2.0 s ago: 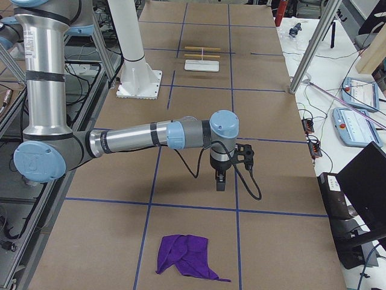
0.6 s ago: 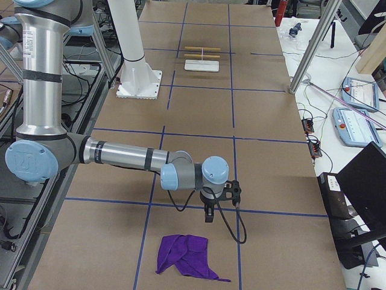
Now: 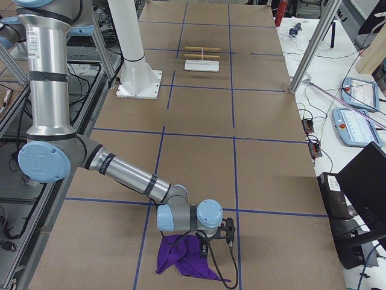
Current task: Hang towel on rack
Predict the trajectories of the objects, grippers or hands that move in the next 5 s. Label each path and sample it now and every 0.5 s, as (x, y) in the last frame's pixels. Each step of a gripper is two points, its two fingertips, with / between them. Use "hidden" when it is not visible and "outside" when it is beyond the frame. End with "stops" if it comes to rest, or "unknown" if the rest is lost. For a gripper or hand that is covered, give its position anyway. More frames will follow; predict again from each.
purple towel: (187, 257) (187, 257) (187, 257) (187, 257) (187, 256) (188, 256) (217, 219) (229, 164) (232, 105) (223, 76) (216, 67)
robot's left gripper: outside outside outside outside outside outside outside outside (235, 13)/(235, 13) (230, 28)/(234, 27) (221, 39)/(229, 38)
robot's right gripper: (204, 229)/(203, 251) (204, 234)/(202, 255) (203, 233)/(202, 252) (204, 233)/(204, 247) (206, 237)/(206, 241) (206, 236)/(206, 237) (224, 199)/(224, 200) (238, 128)/(238, 129) (240, 71)/(240, 71) (227, 48)/(227, 48) (220, 41)/(220, 41)

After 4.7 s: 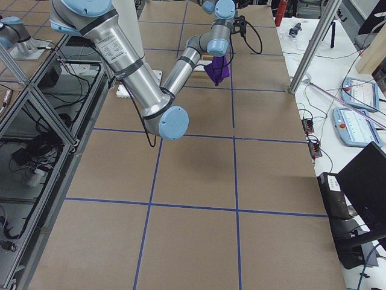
purple towel: (217, 68) (215, 66) (213, 65) (213, 64) (214, 64) (215, 64) (216, 65) (212, 55) (209, 45) (207, 44) (206, 55)
robot's left gripper: (226, 33)/(232, 32) (221, 41)/(229, 40) (219, 44)/(227, 43) (217, 46)/(222, 46) (218, 46)/(219, 46) (218, 46)/(218, 46) (215, 43)/(215, 43) (207, 35)/(207, 35) (205, 32)/(205, 32) (207, 32)/(207, 32) (210, 33)/(211, 34)
robot's right gripper: (222, 44)/(222, 44) (219, 40)/(219, 40) (217, 39)/(217, 39) (216, 38)/(217, 38) (216, 38)/(216, 39) (217, 40)/(217, 40) (214, 44)/(217, 53) (216, 49)/(221, 64) (218, 51)/(223, 66) (219, 52)/(224, 67) (222, 59)/(226, 74)

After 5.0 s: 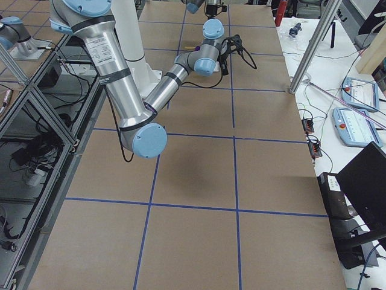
robot's left gripper: (210, 33)/(211, 34) (218, 26)/(218, 28) (230, 9)/(227, 12) outside outside outside stops
robot's right gripper: (222, 59)/(226, 74) (234, 87)/(235, 103) (240, 138)/(244, 155) (237, 175)/(243, 195) (223, 192)/(225, 213) (219, 194)/(223, 216) (221, 186)/(225, 207) (221, 181)/(225, 202) stops

